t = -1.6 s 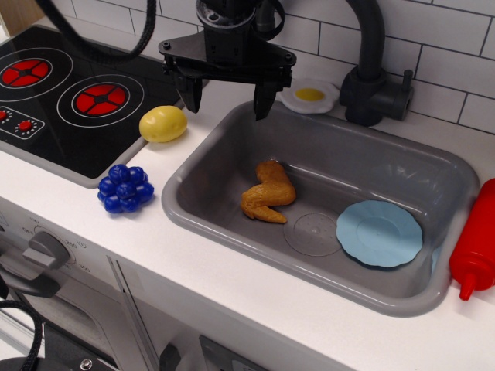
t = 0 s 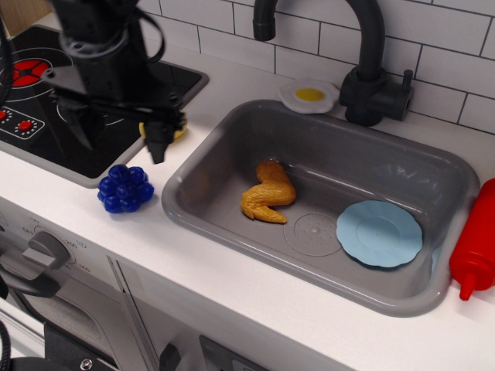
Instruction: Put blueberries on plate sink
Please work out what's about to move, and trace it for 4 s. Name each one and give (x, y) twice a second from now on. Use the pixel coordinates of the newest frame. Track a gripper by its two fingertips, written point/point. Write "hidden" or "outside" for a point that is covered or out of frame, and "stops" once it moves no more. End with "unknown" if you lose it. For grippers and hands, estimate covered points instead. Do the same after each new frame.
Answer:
blue toy blueberry cluster: (125, 189) (124, 188) (122, 187) (162, 187) (230, 189) (297, 191) (351, 207) (382, 217) (379, 223)
black robot gripper: (89, 149)/(158, 162) (91, 169)/(153, 182) (93, 188)/(147, 201) (135, 198)/(187, 210) (202, 201)/(255, 211) (270, 203)/(324, 213) (324, 218)/(377, 226) (355, 225)/(410, 234) (346, 227)/(414, 237)

